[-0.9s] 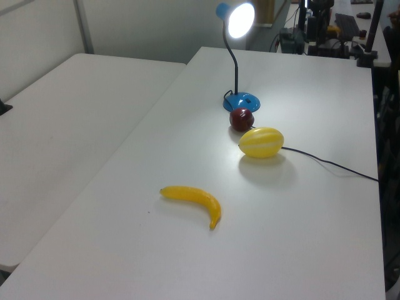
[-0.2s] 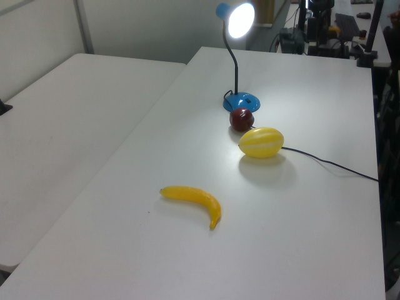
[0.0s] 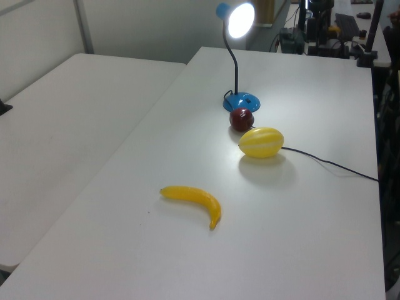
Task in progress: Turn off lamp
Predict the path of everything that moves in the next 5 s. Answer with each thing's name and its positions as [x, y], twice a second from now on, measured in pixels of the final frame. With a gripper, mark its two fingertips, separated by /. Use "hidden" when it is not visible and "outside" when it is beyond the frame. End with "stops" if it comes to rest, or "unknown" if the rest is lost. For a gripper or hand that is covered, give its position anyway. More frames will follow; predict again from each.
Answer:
gripper: [323, 44]/[314, 54] [319, 45]/[310, 54] [309, 52]/[303, 58] [288, 66]/[288, 66] [273, 81]/[273, 81] [262, 91]/[262, 91] [252, 96]/[252, 97] [248, 99]/[248, 100] [248, 101]/[248, 101] stops

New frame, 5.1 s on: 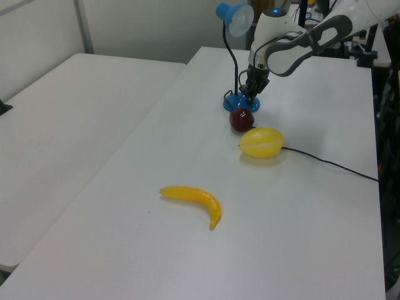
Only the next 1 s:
gripper: [250, 104]/[250, 104] [261, 90]/[260, 90] [280, 71]/[278, 72]

